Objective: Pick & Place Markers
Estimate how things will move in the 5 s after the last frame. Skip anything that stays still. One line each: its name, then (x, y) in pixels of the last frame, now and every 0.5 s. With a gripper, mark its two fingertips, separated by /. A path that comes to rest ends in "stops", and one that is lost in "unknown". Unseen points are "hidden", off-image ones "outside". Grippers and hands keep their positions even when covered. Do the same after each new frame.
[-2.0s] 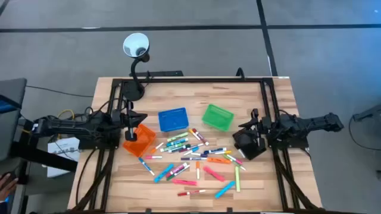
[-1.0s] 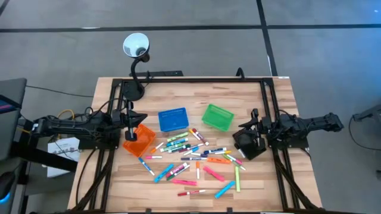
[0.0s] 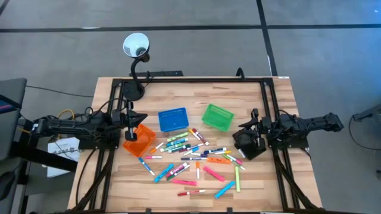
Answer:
robot's left gripper: (147, 115)/(147, 115) (147, 115)/(147, 115) (147, 115)/(147, 115) (145, 113)/(145, 113) (152, 115)/(152, 117) (168, 112)/(169, 115) (171, 150)/(170, 154) (167, 166)/(167, 169) (166, 168)/(167, 171) (169, 161)/(170, 165) (170, 157)/(171, 163)
robot's right gripper: (239, 131)/(238, 127) (239, 131)/(238, 127) (239, 131)/(238, 127) (239, 131)/(238, 127) (239, 131)/(238, 127) (239, 131)/(238, 127) (239, 130)/(239, 127) (242, 125)/(242, 121) (241, 129)/(240, 118) (222, 123)/(222, 112) (214, 113)/(215, 103)

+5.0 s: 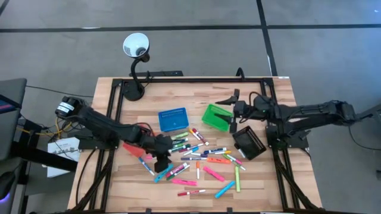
blue highlighter: (164, 173) (164, 170) (165, 168) (164, 164) (156, 155) (147, 146) (141, 139) hidden hidden (140, 140) (140, 140)
robot's left gripper: (170, 157)/(171, 163) (161, 173)/(162, 179) (161, 172)/(162, 176) (164, 158)/(165, 161) (144, 139)/(145, 141) (138, 141)/(140, 143) (139, 141)/(143, 144) (160, 139)/(162, 143) (163, 136)/(165, 139) (164, 133)/(166, 137) (164, 132)/(167, 136)
robot's right gripper: (214, 113)/(215, 103) (212, 108)/(214, 98) (210, 110)/(212, 100) (207, 115)/(208, 106) (206, 120)/(207, 111) (206, 122)/(206, 112) (206, 126)/(205, 117) (193, 138)/(191, 129) (186, 143)/(185, 137) (185, 144)/(184, 140) (185, 143)/(184, 141)

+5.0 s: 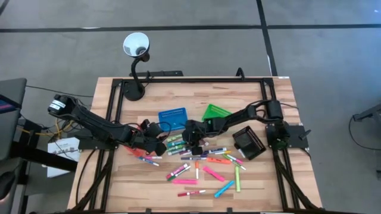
thick light blue marker: (178, 143) (179, 131) (177, 115) (175, 117) (173, 119) stops
thick light green marker: (171, 148) (171, 148) (171, 147) (171, 147) (171, 147) (171, 147) (171, 147) (170, 148) (173, 145) (175, 129) (174, 119)
robot's left gripper: (164, 132)/(167, 136) (165, 131)/(167, 135) (165, 132)/(167, 135) (166, 132)/(168, 135) (167, 132)/(169, 136) (168, 141)/(169, 146) (167, 148)/(168, 152) (167, 148)/(168, 152) (167, 147)/(168, 149) (170, 129)/(170, 131) (168, 120)/(169, 122)
robot's right gripper: (185, 143)/(184, 141) (185, 128)/(185, 125) (185, 118)/(185, 115) (179, 119)/(178, 116) (177, 119)/(177, 116) (177, 120)/(176, 113) (197, 127)/(194, 121) (197, 132)/(196, 126) (197, 132)/(196, 127) (195, 133)/(195, 128) (191, 134)/(191, 129)

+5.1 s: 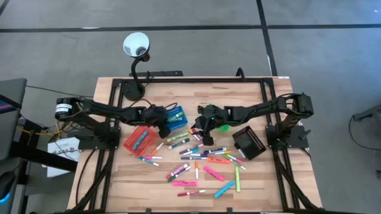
thick light green marker: (174, 118) (174, 121) (174, 125) stops
thick dark green marker: (179, 144) (179, 144) (179, 143) (179, 143) (180, 142) (182, 138) (175, 121) (171, 117) stops
robot's left gripper: (168, 121)/(168, 122) (167, 119)/(169, 123) (169, 115)/(170, 118) (173, 124)/(174, 128) (173, 122)/(174, 126) (173, 122)/(174, 126) (173, 120)/(174, 124) (173, 119)/(174, 123) (174, 123)/(175, 127) (178, 132)/(179, 135) (179, 135)/(180, 140)
robot's right gripper: (192, 134)/(191, 129) (191, 135)/(191, 130) (190, 143)/(188, 137) (184, 144)/(183, 139) (187, 144)/(186, 140) (185, 138)/(184, 136) (181, 118)/(181, 115) (179, 120)/(178, 116) (187, 120)/(185, 114) (202, 132)/(201, 126) (204, 126)/(204, 121)

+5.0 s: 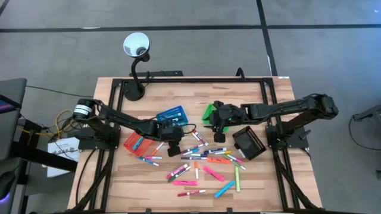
yellow-green highlighter: (177, 137) (177, 137) (177, 137) (173, 134) (151, 138) (141, 142) (145, 141) hidden hidden hidden hidden
robot's left gripper: (179, 135)/(180, 140) (175, 136)/(176, 142) (171, 136)/(172, 141) (173, 135)/(173, 137) (137, 140)/(138, 142) (131, 144)/(133, 145) (139, 145)/(141, 147) (147, 140)/(150, 143) (156, 125)/(159, 128) stops
robot's right gripper: (204, 126)/(204, 121) (204, 128)/(204, 123) (204, 128)/(204, 123) (204, 128)/(204, 123) (205, 128)/(205, 123) (204, 128)/(204, 123) (203, 128)/(203, 122) (201, 132)/(202, 126) (198, 135)/(200, 129) (196, 136)/(197, 132) (198, 137)/(198, 133)

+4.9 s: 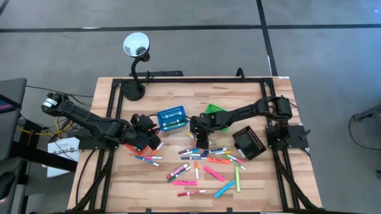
thick pink marker: (177, 171) (177, 171) (177, 171) (177, 171) (177, 171) (177, 171) (177, 171) (177, 171) (177, 171) (179, 168) (174, 134)
robot's left gripper: (157, 126)/(159, 128) (157, 126)/(160, 128) (157, 126)/(160, 128) (158, 128)/(159, 130) (159, 129)/(160, 131) (159, 129)/(160, 131) (173, 143)/(173, 145) (175, 166)/(176, 171) (172, 173)/(173, 178) (174, 167)/(175, 169) (169, 135)/(170, 137)
robot's right gripper: (197, 137)/(197, 133) (197, 136)/(197, 133) (181, 126)/(181, 124) (167, 121)/(167, 119) (168, 123)/(167, 119) (180, 122)/(179, 115) (203, 141)/(202, 136) (204, 155)/(203, 148) (199, 152)/(198, 145) (197, 149)/(197, 142) (196, 147)/(196, 140)

